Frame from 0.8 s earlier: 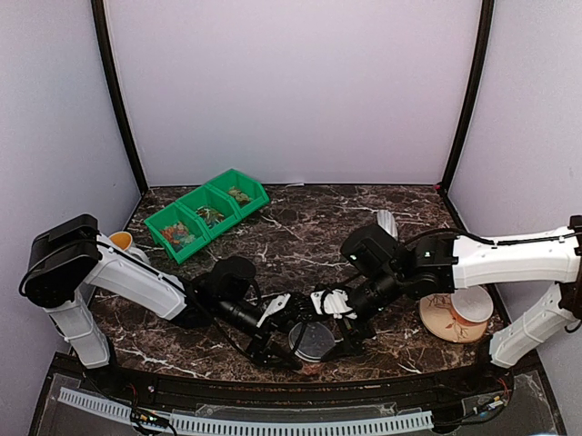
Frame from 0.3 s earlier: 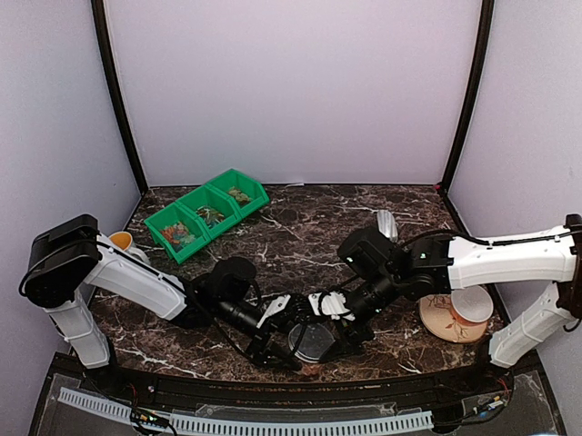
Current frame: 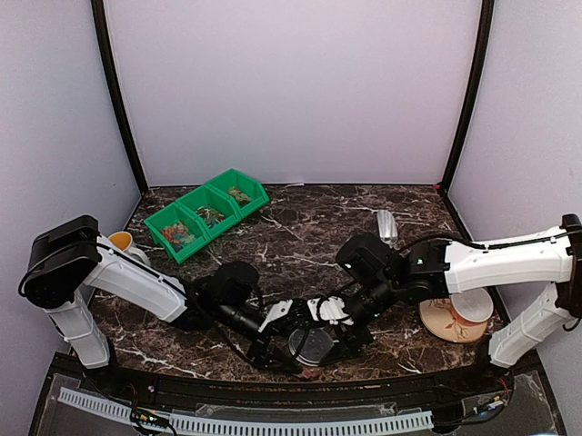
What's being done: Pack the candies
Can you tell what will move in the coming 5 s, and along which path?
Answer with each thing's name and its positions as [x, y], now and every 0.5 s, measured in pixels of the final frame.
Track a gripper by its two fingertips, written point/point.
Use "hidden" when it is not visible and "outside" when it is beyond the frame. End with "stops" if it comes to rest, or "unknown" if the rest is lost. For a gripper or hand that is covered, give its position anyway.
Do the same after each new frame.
clear candy jar with metal lid: [311, 350] [308, 343] [304, 340] [300, 338] [301, 336] [306, 337] [306, 340] stops
robot's left gripper: [309, 340]/[300, 368] [303, 331]/[302, 360] [300, 327]/[302, 356] [298, 325]/[301, 354] [300, 318]/[302, 351] [306, 327]/[301, 361] [304, 329]/[293, 362] [304, 333]/[291, 365] [304, 332]/[291, 364] [301, 330]/[292, 362] [296, 330]/[291, 361]
robot's right gripper: [319, 362]/[307, 328] [316, 355]/[311, 322] [313, 352]/[312, 318] [311, 350]/[311, 316] [311, 343]/[312, 304] [320, 343]/[314, 298] [330, 358]/[314, 310] [322, 361]/[304, 314] [317, 363]/[300, 317] [314, 360]/[301, 320] [306, 359]/[299, 320]

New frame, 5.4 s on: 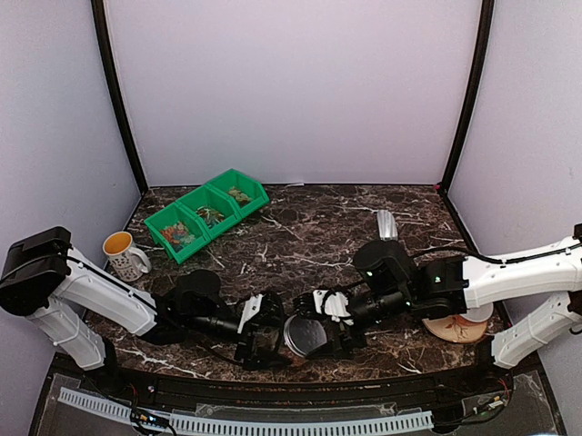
clear candy jar with metal lid: [304, 340] [313, 319] [317, 291] [313, 267] [308, 256] stops
robot's left gripper: [295, 323]/[291, 359] [289, 295]/[297, 334] [270, 267]/[291, 301] [239, 247]/[269, 271] [231, 245]/[262, 265] [230, 245]/[261, 265] [228, 246]/[260, 265] [214, 240]/[247, 250] [183, 237]/[215, 233] [156, 224]/[188, 221] [138, 231]/[172, 236]
robot's right gripper: [307, 355]/[301, 316] [309, 333]/[314, 299] [315, 298]/[330, 271] [302, 267]/[320, 247] [297, 256]/[316, 238] [295, 255]/[317, 234] [311, 237]/[336, 215] [350, 245]/[380, 227] [405, 226]/[436, 222] [421, 226]/[453, 222] [434, 225]/[466, 222]

